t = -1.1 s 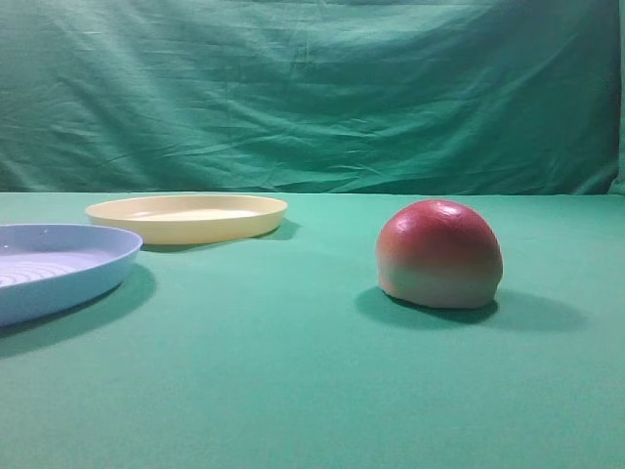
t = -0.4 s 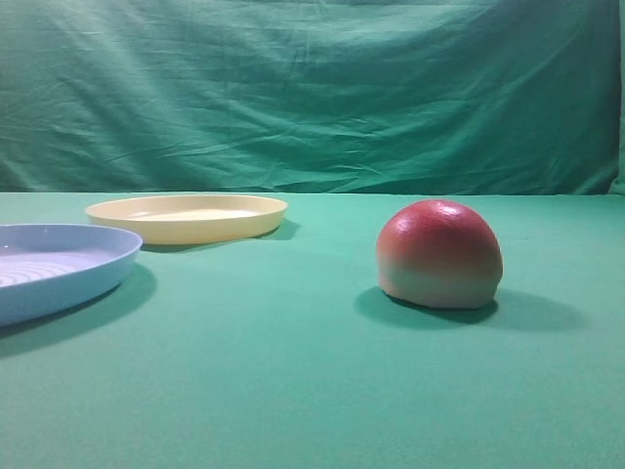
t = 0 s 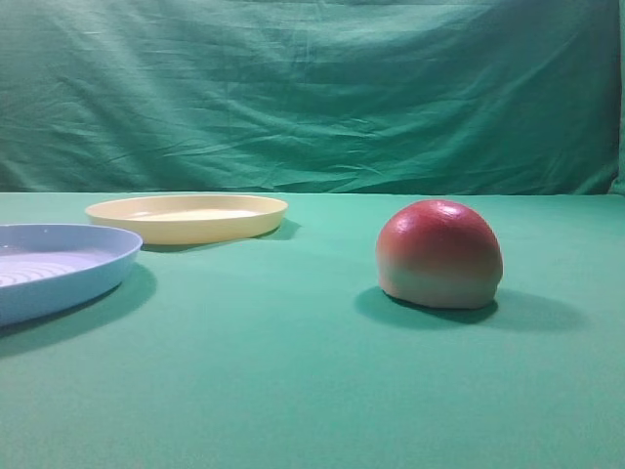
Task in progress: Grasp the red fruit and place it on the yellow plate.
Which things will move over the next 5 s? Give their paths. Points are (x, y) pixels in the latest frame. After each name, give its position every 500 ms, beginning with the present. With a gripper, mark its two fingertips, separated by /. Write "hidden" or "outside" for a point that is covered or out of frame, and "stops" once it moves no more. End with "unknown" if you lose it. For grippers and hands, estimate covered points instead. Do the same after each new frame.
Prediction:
red fruit: (439, 254) (439, 254) (439, 254) (439, 254) (439, 254) (439, 254) (439, 254) (439, 254) (437, 249) (410, 203) (291, 39)
black robot gripper: outside outside outside outside outside outside (569, 53)/(623, 59) (427, 155)/(523, 163) (422, 227)/(496, 219) (393, 239)/(446, 220) (275, 65)/(313, 51)

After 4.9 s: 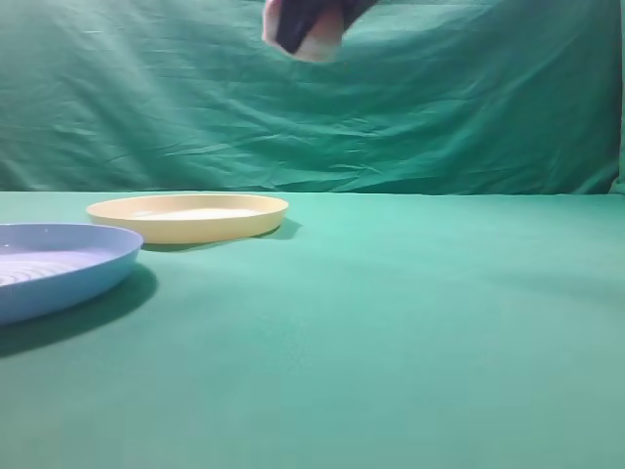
red fruit: (304, 25) (223, 114) (193, 177) (191, 199) stops
black robot gripper: (287, 51)/(326, 37) (208, 138)/(246, 127) (187, 132)/(242, 123) (214, 56)/(270, 50) outside outside outside outside outside outside outside

